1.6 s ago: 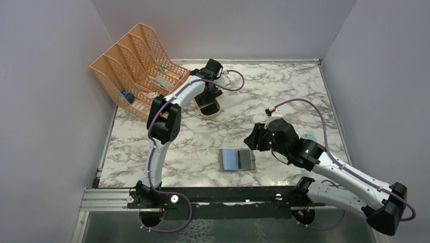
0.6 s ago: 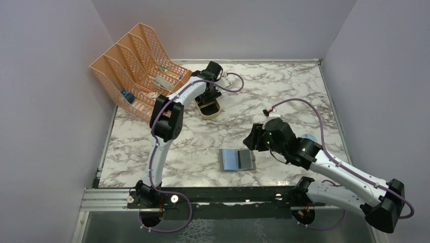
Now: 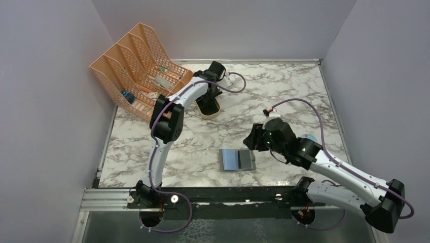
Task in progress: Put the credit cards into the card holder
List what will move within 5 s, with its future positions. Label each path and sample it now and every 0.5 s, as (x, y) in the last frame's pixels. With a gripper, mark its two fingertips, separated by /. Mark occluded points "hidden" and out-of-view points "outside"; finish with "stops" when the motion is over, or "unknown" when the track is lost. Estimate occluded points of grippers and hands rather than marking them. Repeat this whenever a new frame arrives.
black credit card: (208, 103) (208, 104) (209, 105) (219, 115) (227, 134) (227, 137) (232, 138) (237, 139) (241, 141) (242, 145) (243, 149)
robot's left gripper: (200, 94)/(203, 100) (202, 98)/(202, 98) (203, 94)/(203, 94) (221, 119)/(221, 119) (227, 135)/(227, 135) (227, 138)/(227, 139) (224, 134)/(227, 135) (229, 147)/(229, 147) (225, 157)/(225, 157) stops
robot's right gripper: (244, 141)/(252, 140) (244, 140)/(252, 140) (242, 141)/(250, 141) (238, 136)/(245, 137) (234, 131)/(239, 132) (232, 131)/(233, 131) (239, 131)/(240, 131) (239, 135)/(240, 135) (243, 137)/(243, 137) (243, 144)/(244, 144) (243, 146)/(244, 147)

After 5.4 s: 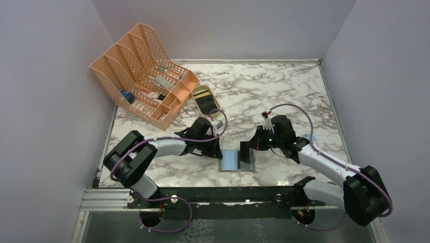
black credit card: (245, 152) (243, 156) (241, 158) (240, 159) (240, 160) (240, 160) (239, 160) (241, 160) (242, 160) (243, 160) (236, 162)
robot's right gripper: (246, 145)/(247, 145) (244, 149)/(245, 149) (243, 153)/(244, 153) (242, 153)/(243, 153) (242, 155)/(242, 155) (240, 154)/(241, 154) (239, 153)/(239, 153) (237, 150)/(243, 151) (238, 154)/(246, 155) (235, 156)/(242, 157) (231, 160)/(239, 161)

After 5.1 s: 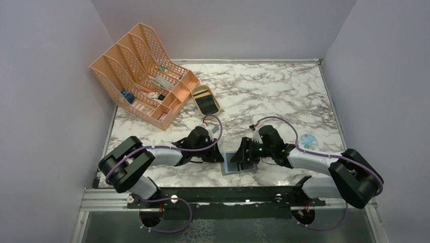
robot's left gripper: (224, 160)/(224, 160) (224, 160)/(224, 160) (224, 160)/(224, 160) (221, 158)/(222, 158) (222, 154)/(229, 154) (224, 158)/(232, 158) (226, 159)/(232, 158) (230, 159)/(235, 159) (243, 157)/(247, 157) (253, 160)/(257, 161) (247, 154)/(253, 154)
robot's right gripper: (231, 160)/(238, 161) (232, 157)/(240, 158) (230, 160)/(236, 161) (233, 159)/(237, 159) (238, 157)/(242, 157) (240, 160)/(243, 160) (240, 160)/(243, 160) (243, 158)/(247, 158) (250, 146)/(254, 147) (256, 142)/(261, 143) (252, 149)/(258, 150)

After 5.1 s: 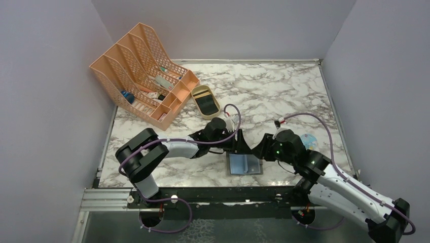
robot's left gripper: (247, 152)/(253, 152) (256, 154)/(261, 155) (237, 128)/(245, 129) (207, 102)/(216, 105) (204, 93)/(212, 100) (202, 93)/(209, 102) (199, 97)/(205, 106) (198, 96)/(201, 100) (199, 96)/(201, 98) (203, 97)/(203, 97) (206, 96)/(206, 96)
robot's right gripper: (252, 150)/(257, 151) (252, 149)/(258, 149) (247, 152)/(253, 152) (241, 160)/(249, 160) (242, 160)/(250, 159) (241, 148)/(250, 148) (241, 145)/(250, 145) (242, 145)/(251, 144) (242, 145)/(251, 145) (243, 148)/(252, 148) (247, 149)/(256, 149)

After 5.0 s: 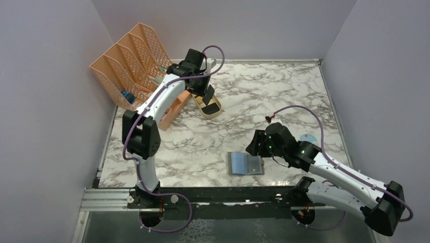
black credit card: (208, 95) (207, 100) (205, 95) (203, 99) (206, 103) (208, 107) stops
robot's left gripper: (206, 96)/(206, 96) (202, 99)/(202, 99) (203, 94)/(203, 94) (199, 97)/(199, 97) (198, 94)/(201, 96) (201, 98)/(206, 104) (202, 100)/(208, 106) (200, 98)/(203, 101) (199, 96)/(204, 101) (202, 99)/(203, 100) (201, 98)/(201, 98)
robot's right gripper: (247, 149)/(256, 149) (241, 144)/(249, 145) stops

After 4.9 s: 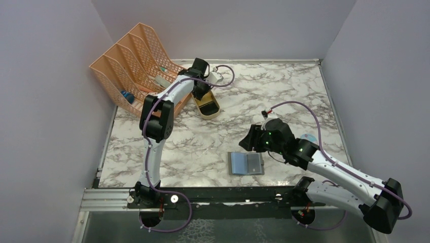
grey card holder with blue sleeves: (246, 163) (246, 163) (246, 163) (246, 163) (246, 163) (246, 163) (246, 163) (245, 163) (240, 163) (236, 162) (234, 162)
gold credit card with black stripe: (205, 100) (205, 100) (205, 100) (205, 100) (205, 100) (204, 100) (206, 103) (213, 118) (220, 132) (226, 145) (229, 152)
robot's left gripper: (201, 98)/(201, 98) (198, 93)/(205, 101) (199, 96)/(206, 105) (202, 99)/(204, 101) (202, 99)/(202, 99) (202, 100)/(202, 100) (204, 99)/(204, 99) (213, 119)/(213, 119) (223, 137)/(223, 137) (223, 141)/(223, 141) (226, 152)/(226, 152)
robot's right gripper: (240, 143)/(248, 143) (238, 143)/(246, 143) (236, 142)/(244, 142) (236, 142)/(244, 142) (237, 141)/(245, 141) (237, 141)/(245, 141) (241, 142)/(250, 142) (249, 152)/(257, 153) (249, 162)/(257, 163) (239, 160)/(246, 161) (244, 161)/(249, 162)

